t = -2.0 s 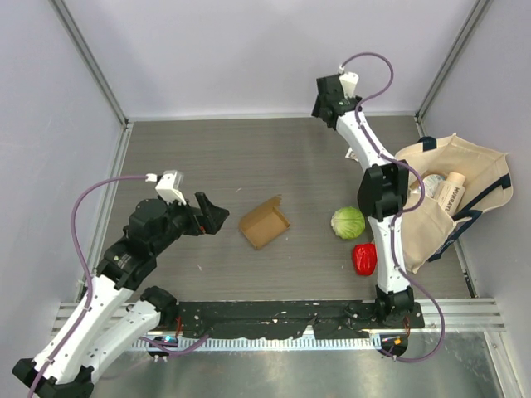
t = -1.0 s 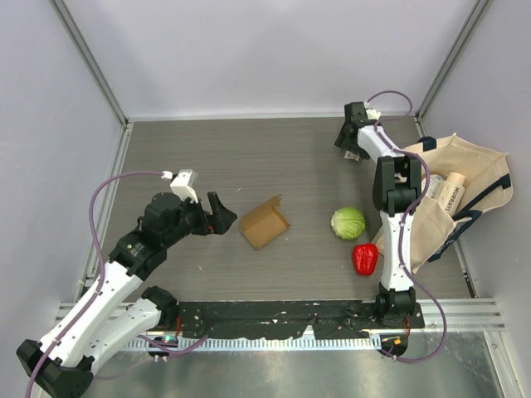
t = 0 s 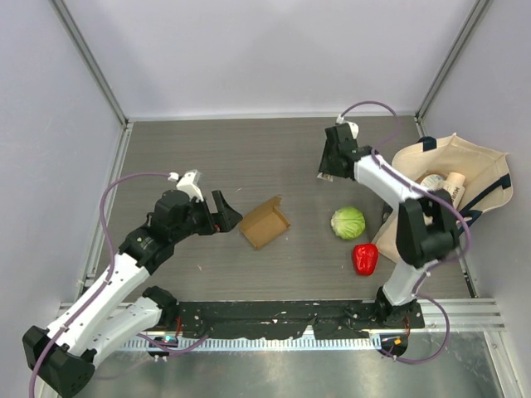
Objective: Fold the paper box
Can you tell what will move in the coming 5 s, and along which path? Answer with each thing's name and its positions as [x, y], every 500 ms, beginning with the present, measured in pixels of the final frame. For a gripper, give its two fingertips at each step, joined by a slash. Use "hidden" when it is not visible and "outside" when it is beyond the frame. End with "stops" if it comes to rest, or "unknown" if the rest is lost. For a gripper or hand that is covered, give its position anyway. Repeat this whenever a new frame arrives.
small white packet: [326, 174] [292, 206] [262, 233] stops
robot's left gripper: [218, 218]/[241, 215] [220, 233]/[239, 225] [218, 235]/[235, 224] [211, 227]/[224, 218] [228, 227]/[233, 223] [241, 228]/[244, 225] [225, 220]/[238, 209] [229, 231]/[242, 228] [236, 232]/[253, 233] [243, 226]/[252, 226] [240, 221]/[251, 222]
robot's right gripper: [325, 169]/[334, 171] [286, 220]/[295, 220] [255, 223]/[274, 226] [303, 189]/[317, 192] [288, 195]/[292, 195] [281, 207]/[285, 207] [287, 204]/[302, 201] [279, 213]/[288, 199] [274, 209]/[282, 196] [274, 200]/[275, 196] [275, 203]/[276, 202]

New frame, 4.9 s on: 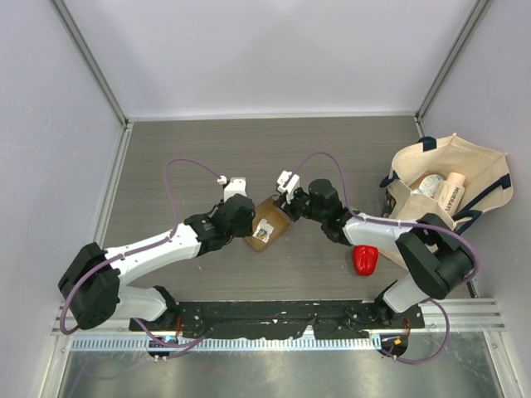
brown cardboard box: [268, 224] [272, 222] [275, 221] [279, 218] [280, 221] stops
small white packet: [263, 231] [266, 229] [269, 226] [275, 223] [275, 225] [275, 227] [274, 228] [274, 229] hidden hidden hidden
robot's left gripper: [240, 222]/[251, 222] [241, 219]/[250, 219] [251, 215]/[251, 215] [258, 210]/[258, 210] [263, 212]/[263, 212] [260, 218]/[261, 218] [259, 224]/[259, 224] [257, 226]/[257, 226] [254, 232]/[254, 232] [254, 233]/[254, 233] [248, 235]/[259, 236]
robot's right gripper: [274, 202]/[275, 202] [286, 205]/[287, 204] [292, 207]/[292, 207] [297, 206]/[298, 206] [300, 212]/[301, 212] [299, 218]/[300, 218] [298, 220]/[298, 220] [296, 223]/[297, 223] [297, 234]/[308, 234] [298, 211]/[318, 214] [286, 221]/[305, 221]

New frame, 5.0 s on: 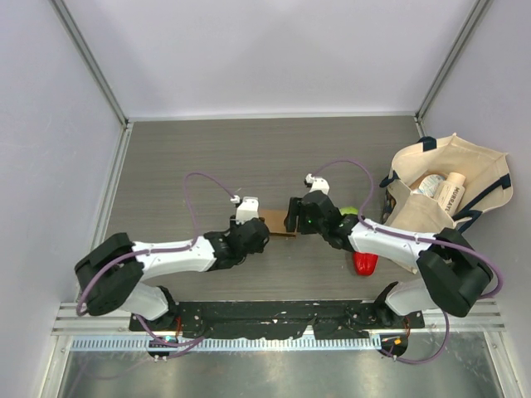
robot's left gripper: [246, 236]/[260, 237] [236, 230]/[259, 228] [249, 230]/[262, 224] [255, 230]/[259, 228] [254, 229]/[259, 227] [258, 230]/[267, 226] [246, 222]/[258, 217] [253, 224]/[260, 221] [254, 225]/[258, 224] [249, 228]/[260, 223] [254, 224]/[264, 217]
robot's right gripper: [286, 221]/[305, 221] [286, 223]/[304, 222] [289, 225]/[302, 225] [293, 227]/[299, 226] [294, 227]/[296, 227] [296, 220]/[298, 220] [299, 224]/[307, 224] [296, 223]/[306, 224] [293, 220]/[305, 221] [294, 221]/[296, 221] [299, 222]/[299, 222]

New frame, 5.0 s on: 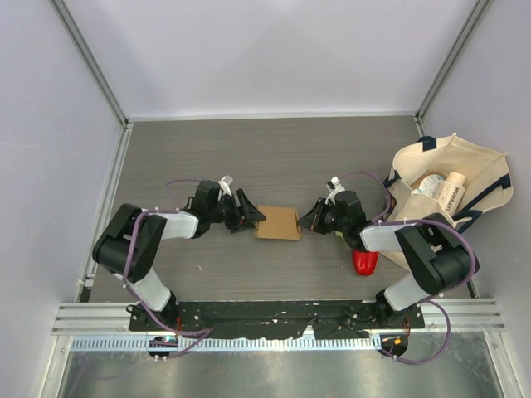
brown cardboard box: [278, 223] [279, 227] [278, 235] [277, 241] [276, 244] hidden [279, 250] stops
robot's left gripper: [254, 225]/[264, 217] [261, 223]/[265, 218] [259, 243]/[261, 236] [260, 244]/[261, 237] [254, 247]/[259, 233] [232, 236]/[244, 229] [246, 231]/[254, 232] [251, 232]/[260, 234] [256, 229]/[263, 232] [259, 230]/[262, 232] [258, 231]/[258, 232]
robot's right gripper: [299, 222]/[299, 222] [296, 223]/[310, 223] [267, 254]/[280, 234] [269, 256]/[278, 235] [273, 249]/[277, 239] [274, 250]/[279, 241] [273, 252]/[278, 244] stops

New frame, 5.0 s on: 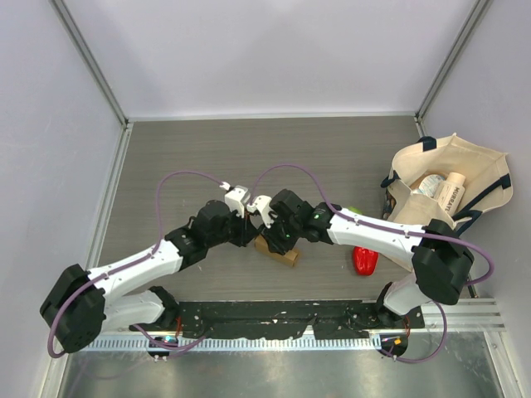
robot's right gripper: [271, 250]/[275, 243] [270, 248]/[274, 241] [272, 250]/[284, 238] [285, 245]/[298, 238] [295, 249]/[304, 244] [295, 244]/[302, 241] [297, 244]/[300, 243] [296, 244]/[297, 244] [295, 241]/[295, 241] [297, 248]/[297, 248] [290, 247]/[307, 247]

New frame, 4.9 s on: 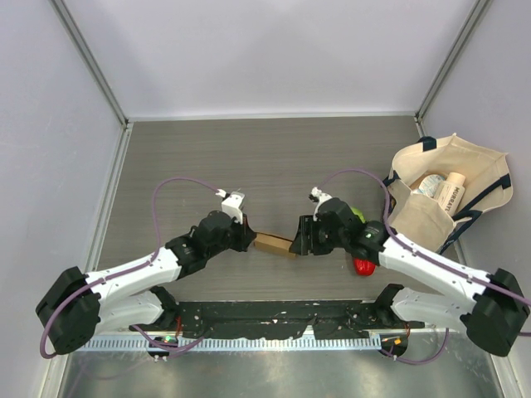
brown cardboard box: [275, 245] [276, 245] [277, 243] [278, 240] [275, 237] [273, 234] stops
green cabbage: [348, 223] [348, 223] [348, 223] [347, 221] [345, 219] [342, 217] [341, 215] stops
robot's left gripper: [255, 234]/[256, 234] [256, 235]/[256, 235] [256, 235]/[256, 235] [257, 236]/[257, 236] [250, 243]/[258, 246] [245, 234]/[257, 236] [262, 229]/[266, 229] [266, 228]/[269, 228] [267, 220]/[273, 221] [269, 213]/[270, 213] [270, 219]/[270, 219]
robot's right gripper: [291, 248]/[304, 248] [294, 238]/[307, 255] [292, 232]/[297, 250] [292, 233]/[294, 243] [290, 230]/[291, 238] [286, 228]/[287, 232] [284, 228]/[284, 231] stops

